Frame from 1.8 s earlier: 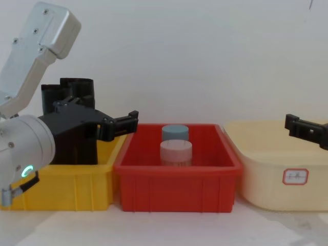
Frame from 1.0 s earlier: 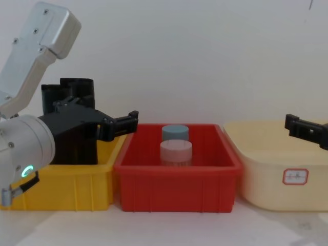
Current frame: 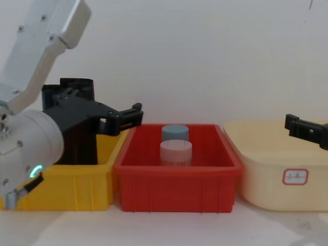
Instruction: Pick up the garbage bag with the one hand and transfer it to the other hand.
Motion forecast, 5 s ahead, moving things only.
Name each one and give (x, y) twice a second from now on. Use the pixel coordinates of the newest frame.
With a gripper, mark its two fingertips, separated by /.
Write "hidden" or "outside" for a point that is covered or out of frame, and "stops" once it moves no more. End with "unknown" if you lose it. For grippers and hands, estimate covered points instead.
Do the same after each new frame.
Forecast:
black garbage bag roll: (60, 136) (60, 136) (60, 136) (60, 136) (60, 136) (60, 136) (60, 136) (60, 135) (60, 131) (84, 101) (124, 67)
robot's left gripper: (94, 91)/(141, 108) (50, 88)/(101, 105) (16, 99)/(69, 110) (20, 111)/(71, 117) (27, 106)/(76, 110) (33, 103)/(80, 106) (41, 105)/(86, 108) (46, 102)/(82, 105) (53, 100)/(74, 101) (69, 68)/(91, 70) (115, 28)/(136, 30)

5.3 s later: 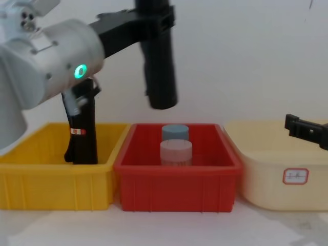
black garbage bag roll: (158, 50) (218, 40) (234, 41) (239, 44) (241, 45) (241, 46) (241, 46) (241, 46) (240, 46) (241, 46) (252, 44)
robot's left gripper: (149, 9)/(171, 11) outside outside outside outside outside outside outside outside outside outside
robot's right gripper: (287, 118)/outside (287, 118)/outside (287, 118)/outside (285, 113)/outside (265, 90)/(308, 76) (249, 81)/(291, 66) (232, 76)/(273, 61) (217, 74)/(257, 59) (214, 74)/(246, 63) (220, 72)/(243, 65) (229, 69)/(252, 63)

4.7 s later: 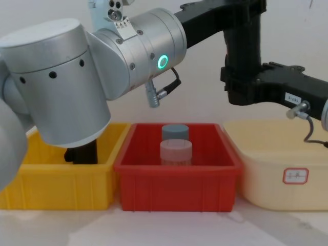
black garbage bag roll: (243, 46) (258, 43) (292, 88) (325, 134) (326, 145) (324, 159) stops
robot's left gripper: outside outside outside outside outside outside outside outside outside/(136, 1) outside/(108, 0) outside
robot's right gripper: (223, 71)/(245, 64) (237, 68)/(260, 62) (276, 72)/(299, 69) (313, 94)/outside (310, 99)/outside (294, 59)/outside (268, 40)/(312, 39) (238, 53)/(280, 53) (218, 63)/(258, 62) (183, 88)/(221, 80) (162, 120)/(197, 106)

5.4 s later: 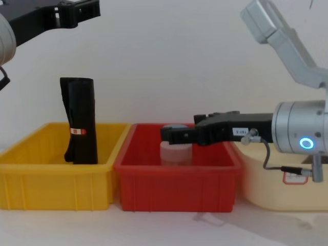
pink-lidded toothpick jar: (176, 167) (176, 167) (176, 167) (176, 167) (177, 165) (179, 146) (207, 94) (247, 94) (259, 113) (263, 133) (268, 154)
robot's right gripper: (161, 132)/(193, 119) (165, 144)/(195, 130) (164, 151)/(194, 136) (160, 155)/(190, 140) (163, 152)/(183, 142) (165, 132)/(185, 124) (193, 69)/(215, 64) (238, 72)/(261, 67) (259, 103)/(281, 99) (262, 111)/(295, 105) (259, 76)/(295, 71)

